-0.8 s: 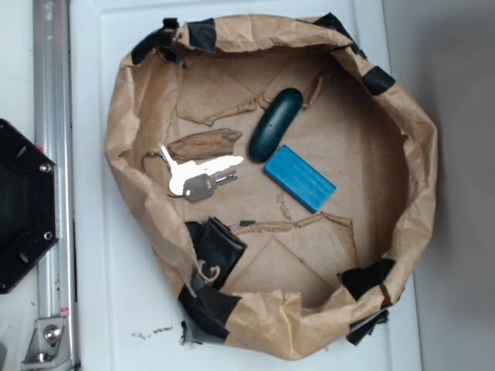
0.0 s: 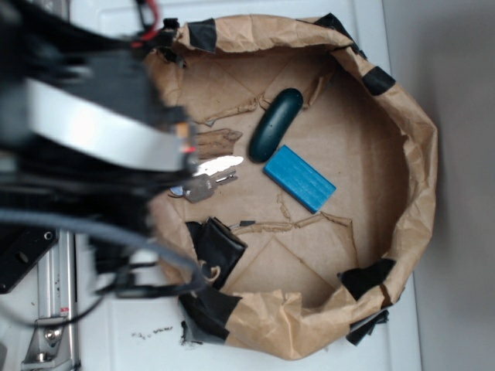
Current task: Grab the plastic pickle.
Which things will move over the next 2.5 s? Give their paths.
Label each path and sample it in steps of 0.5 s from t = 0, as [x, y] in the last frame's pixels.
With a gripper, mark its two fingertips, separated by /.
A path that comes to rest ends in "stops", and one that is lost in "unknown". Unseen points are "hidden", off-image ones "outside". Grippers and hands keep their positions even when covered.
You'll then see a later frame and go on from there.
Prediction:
dark green plastic pickle: [275, 125] [275, 125] [270, 133] [256, 152] [242, 170] [230, 185]
blue rectangular block: [299, 179] [299, 179] [298, 181] [294, 188] [291, 195] [288, 201]
black robot gripper: [124, 236]/[139, 147] [228, 187]/[216, 120] [286, 165]/[259, 111] [275, 180]/[255, 126] [264, 195]/[250, 142] [255, 207]/[246, 155]

